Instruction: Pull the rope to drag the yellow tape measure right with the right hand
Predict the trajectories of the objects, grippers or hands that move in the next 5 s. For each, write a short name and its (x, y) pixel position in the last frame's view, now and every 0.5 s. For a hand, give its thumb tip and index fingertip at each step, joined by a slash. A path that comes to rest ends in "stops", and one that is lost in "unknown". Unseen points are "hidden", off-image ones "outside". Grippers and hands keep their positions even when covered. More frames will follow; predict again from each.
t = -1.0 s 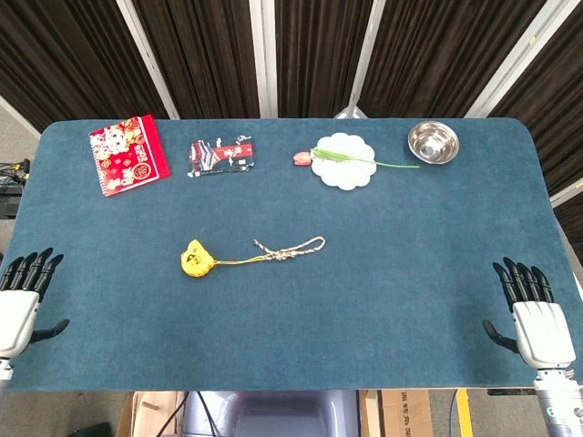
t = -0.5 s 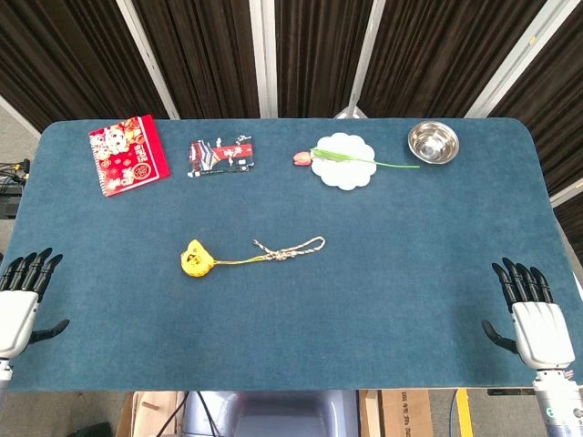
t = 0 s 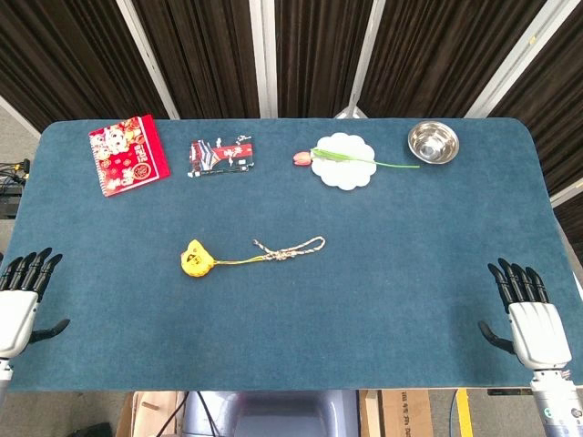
yellow tape measure: (197, 259) (197, 259) (197, 259) (197, 259) (197, 259) (197, 259) (197, 259) (197, 259) (197, 259) (214, 265) (254, 270)
braided rope loop: (291, 249) (291, 249) (291, 249) (291, 249) (291, 249) (291, 249) (291, 250) (292, 252) (295, 250) (313, 249) (351, 240)
right robot hand: (480, 322)/(489, 264) (449, 306)/(451, 250) (380, 276)/(374, 248) (330, 267)/(323, 249) (316, 257)/(311, 244) (314, 256)/(312, 245) (315, 256)/(315, 248) (315, 257)/(315, 250) (318, 253)/(319, 248) (338, 251)/(340, 246) (376, 241)/(379, 236)

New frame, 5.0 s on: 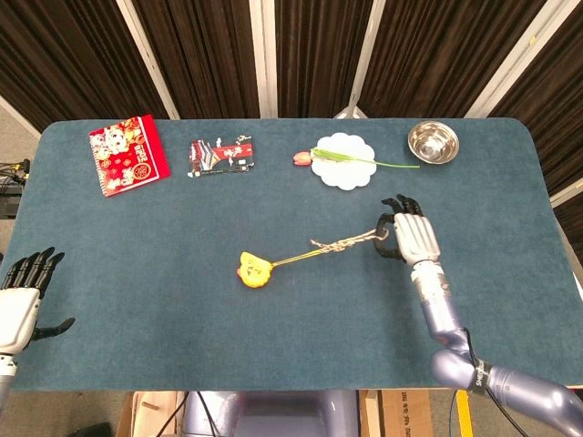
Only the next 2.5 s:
yellow tape measure: (254, 270) (296, 271) (351, 268) (384, 267) stops
braided rope loop: (351, 240) (390, 238) (442, 228) (473, 224) (470, 239) (468, 242)
right robot hand: (376, 241)/(379, 236) (417, 236)/(421, 230) (471, 223)/(475, 217) (501, 220)/(506, 214) (488, 242)/(502, 200) (476, 293)/(492, 234)

